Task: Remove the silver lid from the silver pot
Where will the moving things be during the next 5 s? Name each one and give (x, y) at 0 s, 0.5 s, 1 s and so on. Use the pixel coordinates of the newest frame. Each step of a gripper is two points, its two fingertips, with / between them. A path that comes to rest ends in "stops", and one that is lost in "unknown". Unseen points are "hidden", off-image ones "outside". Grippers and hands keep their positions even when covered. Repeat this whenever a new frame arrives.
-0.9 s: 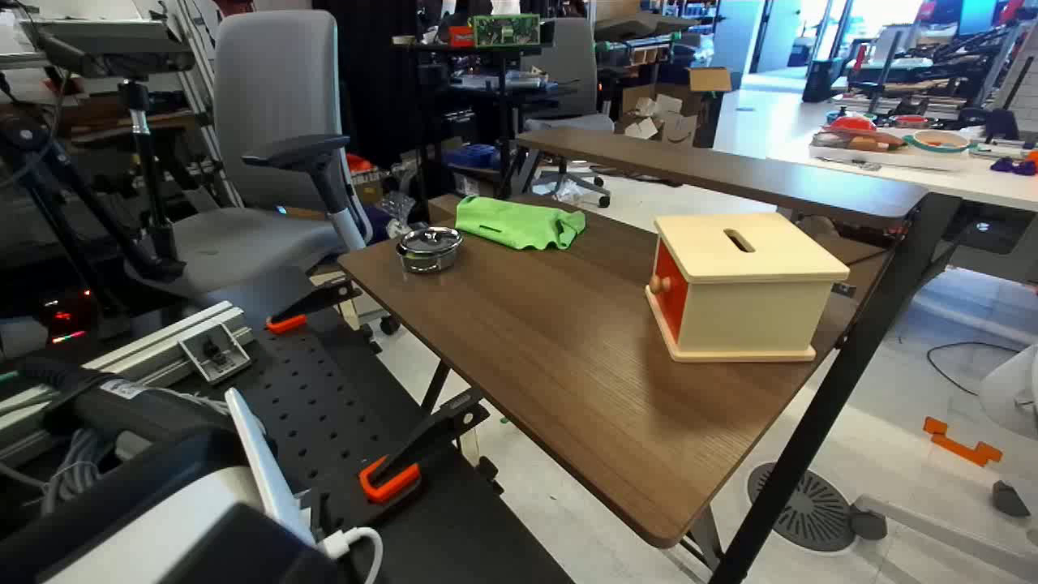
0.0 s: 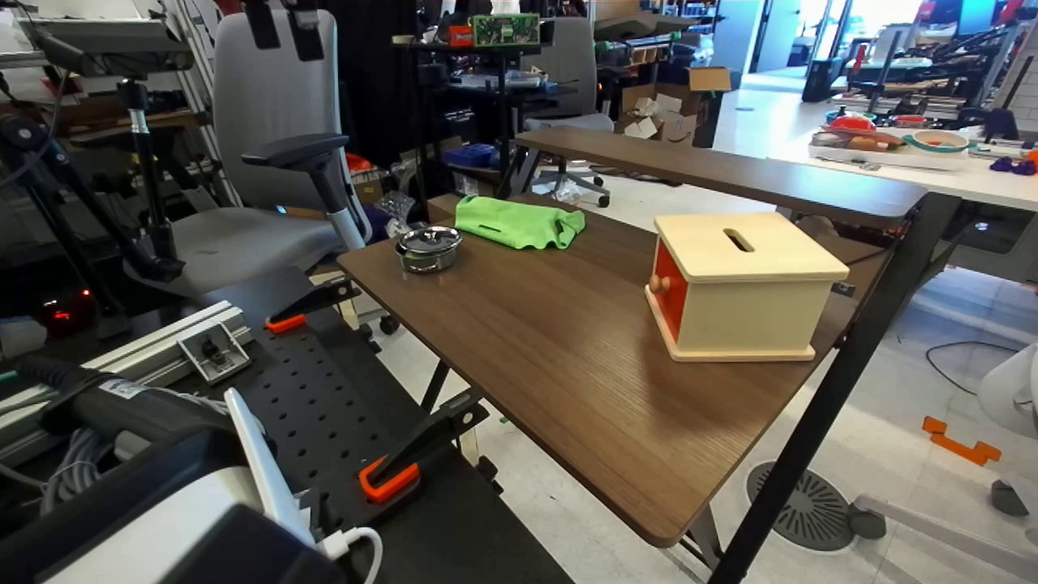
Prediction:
silver lid: (430, 240) (430, 240) (430, 240) (430, 240) (430, 240) (430, 240) (430, 240) (439, 230) (448, 220) (482, 261) (484, 303)
gripper: (313, 59)/(274, 49) (391, 147)/(355, 136) (424, 180)/(393, 168) (428, 203)/(398, 190) (432, 223)/(402, 210) (440, 230)/(410, 217) (435, 239)/(421, 232) (432, 239)/(426, 236) (444, 222)/(437, 219) (482, 254)/(476, 250) (479, 310)/(473, 305)

